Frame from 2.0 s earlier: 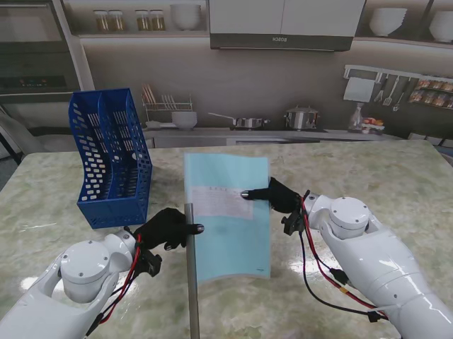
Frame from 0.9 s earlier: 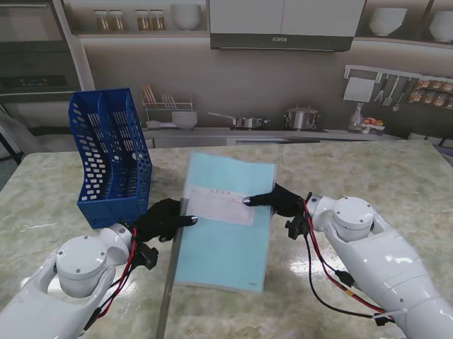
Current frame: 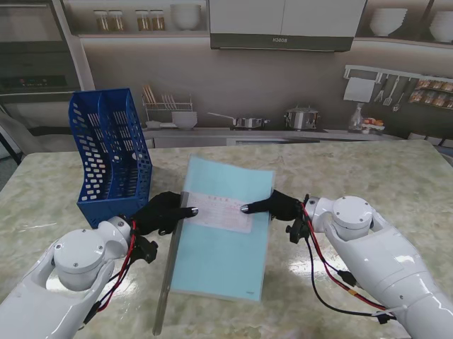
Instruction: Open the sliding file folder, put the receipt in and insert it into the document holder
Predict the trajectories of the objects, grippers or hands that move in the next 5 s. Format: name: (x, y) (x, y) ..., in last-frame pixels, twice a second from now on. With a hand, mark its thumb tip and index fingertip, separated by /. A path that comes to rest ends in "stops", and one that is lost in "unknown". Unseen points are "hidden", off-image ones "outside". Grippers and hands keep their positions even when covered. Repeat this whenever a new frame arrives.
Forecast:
light blue file folder: (222, 227) (220, 230) (218, 232) (216, 233) (214, 237) (212, 240) (210, 243) (210, 242) (215, 241) (222, 236) (226, 227)
grey slide bar: (171, 260) (170, 255) (169, 252) (168, 250) (168, 247) (168, 243) (168, 238) (169, 237) (173, 236) (178, 233) (183, 225)
pink paper receipt: (219, 213) (218, 215) (216, 217) (214, 219) (213, 222) (211, 224) (209, 227) (209, 228) (211, 227) (215, 222) (218, 214)
left hand: (196, 211)/(188, 205) (198, 205)/(189, 199) (199, 202)/(190, 196) (199, 199)/(190, 193) (199, 196)/(190, 189) (199, 192)/(190, 186) (199, 187)/(190, 182) (199, 186)/(190, 180) (198, 183)/(188, 177) (195, 179)/(185, 174) (190, 172)/(183, 172)
right hand: (241, 208)/(254, 202) (240, 212)/(253, 205) (239, 215)/(252, 207) (237, 218)/(251, 209) (235, 223)/(249, 212) (233, 227)/(247, 214) (232, 231)/(246, 217) (232, 231)/(246, 217) (234, 228)/(247, 214) (238, 218)/(250, 203) (239, 208)/(251, 192)

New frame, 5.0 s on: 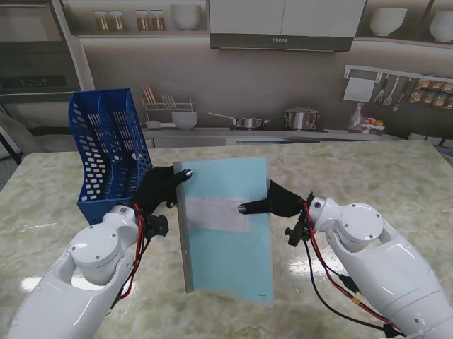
light blue file folder: (226, 227) (227, 215) (228, 213) (230, 211) (232, 211) (233, 211) (230, 208) (221, 202) (202, 195) (160, 185) (117, 178)
grey slide bar: (183, 225) (185, 210) (189, 209) (192, 208) (189, 210) (186, 210) (182, 207) (173, 204) (154, 201) (119, 197) (78, 196)
pink paper receipt: (218, 214) (219, 202) (221, 200) (222, 198) (225, 198) (226, 197) (224, 196) (214, 190) (196, 185) (155, 175) (112, 167)
left hand: (190, 172)/(183, 172) (184, 170)/(184, 175) (198, 185)/(191, 180) (211, 198)/(197, 184) (211, 198)/(197, 185) (211, 196)/(197, 185) (207, 194)/(193, 181) (197, 191)/(181, 178) (178, 187)/(160, 174) (143, 182)/(122, 170) (101, 177)/(79, 165)
right hand: (239, 208)/(251, 192) (241, 198)/(254, 180) (241, 195)/(254, 178) (243, 193)/(256, 176) (246, 191)/(259, 175) (249, 191)/(261, 175) (253, 194)/(262, 176) (259, 193)/(259, 175) (263, 195)/(256, 177) (270, 201)/(262, 184) (274, 206)/(266, 189)

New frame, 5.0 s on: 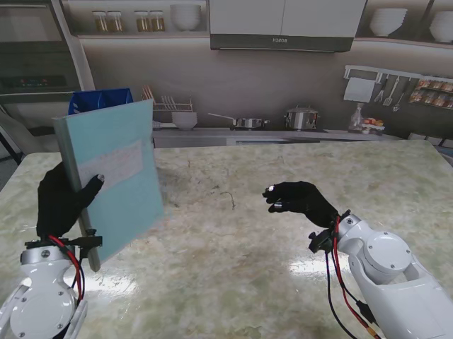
light blue file folder: (117, 178) (81, 176) (44, 169) (30, 159) (47, 148) (51, 141) (57, 133) (64, 131) (70, 128) (78, 126) (82, 126)
grey slide bar: (78, 196) (43, 200) (15, 198) (16, 184) (33, 174) (38, 167) (45, 157) (52, 153) (58, 149) (67, 146) (71, 146)
pink paper receipt: (112, 167) (78, 167) (41, 161) (30, 150) (47, 141) (52, 133) (58, 126) (65, 124) (70, 121) (79, 119) (82, 119)
left hand: (101, 177)/(79, 165) (69, 180)/(41, 166) (37, 177)/(9, 167) (33, 164)/(6, 160) (45, 156)/(16, 149) (50, 148)/(21, 142) (55, 140)/(26, 135) (61, 136)/(32, 131) (67, 131)/(39, 127) (74, 128)/(49, 123) (77, 127)/(53, 123)

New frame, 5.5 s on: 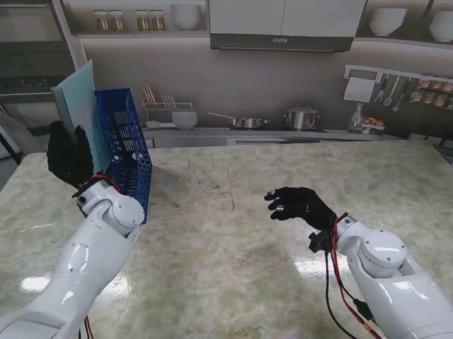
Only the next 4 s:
light blue file folder: (85, 127) (89, 130) (90, 138) (89, 145) (92, 156) (98, 156) (101, 154) stops
grey slide bar: (75, 146) (79, 148) (81, 156) (80, 165) (83, 176) (94, 176) (102, 175) stops
pink paper receipt: (85, 120) (88, 123) (90, 131) (88, 139) (92, 151) hidden hidden hidden hidden
left hand: (80, 126)/(58, 122) (84, 129)/(63, 125) (87, 139)/(67, 136) (85, 147)/(65, 145) (86, 147)/(55, 154) (94, 156)/(58, 163) (110, 175)/(77, 176) (152, 192)/(130, 185) (193, 210)/(184, 195)
right hand: (276, 208)/(268, 194) (276, 209)/(268, 194) (277, 209)/(269, 194) (278, 210)/(270, 195) (279, 210)/(270, 195) (281, 211)/(272, 196) (283, 215)/(274, 199) (284, 221)/(274, 204) (284, 228)/(273, 208)

